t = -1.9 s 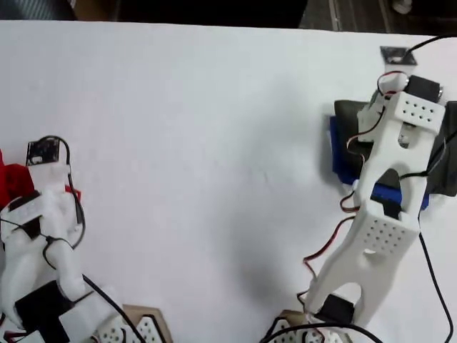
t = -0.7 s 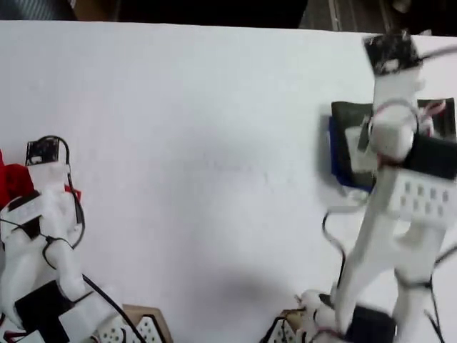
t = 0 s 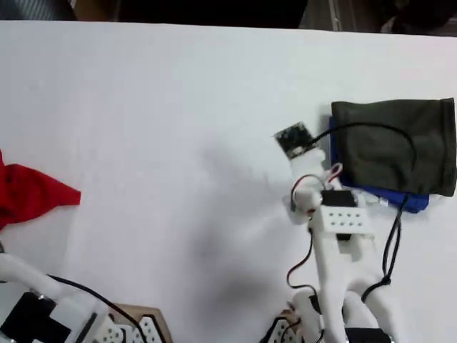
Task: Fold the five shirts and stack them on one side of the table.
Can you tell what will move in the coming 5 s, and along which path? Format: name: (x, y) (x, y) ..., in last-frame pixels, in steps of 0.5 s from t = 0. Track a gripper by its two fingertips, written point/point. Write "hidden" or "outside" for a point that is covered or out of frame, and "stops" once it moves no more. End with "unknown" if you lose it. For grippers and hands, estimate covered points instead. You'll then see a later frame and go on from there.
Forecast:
red shirt: (26, 193) (26, 193) (26, 193) (26, 193) (26, 193) (26, 193) (26, 193) (26, 186) (26, 175) (26, 164) (25, 167)
right gripper: (301, 215)/(307, 212) (293, 224)/(300, 221) stops

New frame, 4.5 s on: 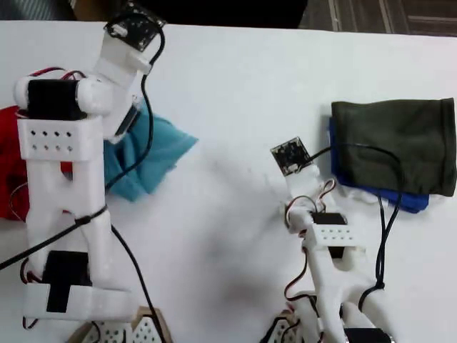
teal shirt: (134, 151) (133, 158) (132, 165) (131, 170) (129, 169) (129, 169) (130, 167) (144, 158) (176, 154) (181, 155) (181, 155)
red shirt: (26, 164) (25, 167) (25, 170) (22, 177) (13, 191) stops
left gripper: (116, 134)/(122, 136) outside outside outside outside outside outside outside (23, 229)/(56, 221) outside outside
right gripper: (295, 224)/(301, 220) (295, 224)/(301, 220) (295, 224)/(301, 220) (292, 225)/(299, 221) (272, 228)/(281, 220) (217, 223)/(234, 204) (178, 212)/(194, 193) (220, 166)/(226, 162) (264, 129)/(274, 125) (220, 140)/(241, 128) (140, 194)/(155, 175)

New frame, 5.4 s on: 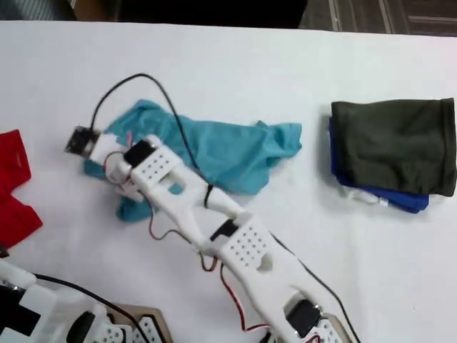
teal shirt: (181, 155) (201, 151) (144, 129) (180, 159) (203, 177) (206, 175) (209, 173) (212, 171) stops
left gripper: outside (2, 255)/(18, 243) (14, 242)/(28, 232) (18, 241)/(33, 231) (23, 237)/(40, 228) (30, 228)/(52, 222) (37, 219)/(64, 215) (59, 203)/(90, 201) (93, 181)/(123, 183) (133, 194)/(157, 204) (142, 202)/(151, 207)
right gripper: (139, 198)/(149, 186) (162, 155)/(168, 150) (142, 128)/(149, 121) (189, 134)/(196, 129) (219, 136)/(227, 132) (223, 133)/(234, 128) (227, 129)/(241, 123) (256, 128)/(271, 123) (303, 129)/(317, 126) (315, 160)/(329, 157) (329, 179)/(342, 176)

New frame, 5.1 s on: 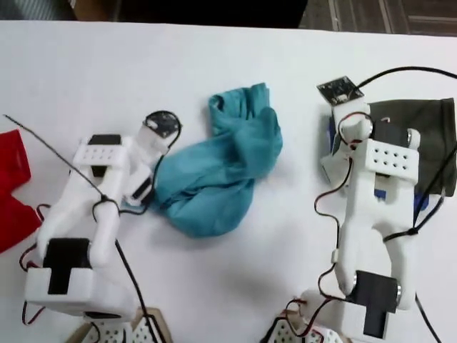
teal shirt: (213, 170) (206, 156) (193, 161) (188, 163) (184, 165) stops
left gripper: (142, 203)/(148, 206) (121, 148)/(127, 151) (103, 182)/(109, 185) (93, 192)/(98, 194) (84, 195)/(90, 197) stops
right gripper: (332, 182)/(345, 179) (329, 189)/(342, 186) (318, 185)/(335, 181) (292, 191)/(310, 183) (262, 199)/(279, 188) (255, 203)/(269, 193) (254, 206)/(264, 198) (252, 209)/(259, 203) (252, 211)/(259, 206) (253, 213)/(259, 208) (253, 215)/(259, 210)

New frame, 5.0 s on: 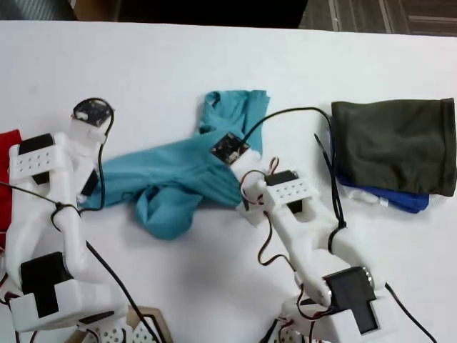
teal shirt: (184, 168) (204, 172) (225, 176) (246, 179) (245, 179) (233, 164) (218, 144) (216, 143) (218, 151) stops
left gripper: (83, 196)/(89, 198) (94, 198)/(106, 205) (104, 200)/(124, 211) (115, 202)/(142, 218) (152, 210)/(170, 223) (142, 186)/(154, 194) (121, 152)/(126, 156) (110, 164)/(123, 174) (103, 198)/(126, 215) (129, 195)/(146, 204) (129, 184)/(139, 188)
right gripper: (253, 215)/(259, 210) (285, 189)/(291, 184) (318, 163)/(323, 159) (350, 137)/(356, 133) (345, 136)/(351, 132) (330, 138)/(336, 134) (313, 141)/(318, 137) (308, 141)/(314, 136) (318, 141)/(324, 137) (316, 141)/(321, 137) (320, 134)/(326, 130)

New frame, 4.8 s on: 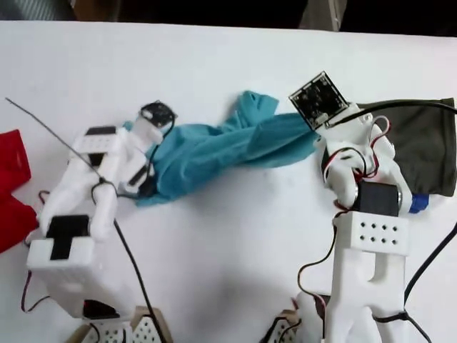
teal shirt: (219, 150) (216, 146) (220, 154) (228, 169) (226, 172) stops
left gripper: (133, 193)/(145, 197) (123, 171)/(131, 175) (118, 173)/(124, 176) (118, 185)/(128, 191) (114, 163)/(132, 175) (114, 152)/(137, 168) (116, 148)/(122, 151) (122, 154)/(139, 166) (123, 140)/(142, 149) (126, 139)/(145, 148) (129, 151)/(139, 157)
right gripper: (316, 141)/(321, 137) (327, 124)/(333, 120) (337, 120)/(344, 117) (335, 135)/(341, 132) (315, 145)/(321, 141) (303, 151)/(308, 146) stops

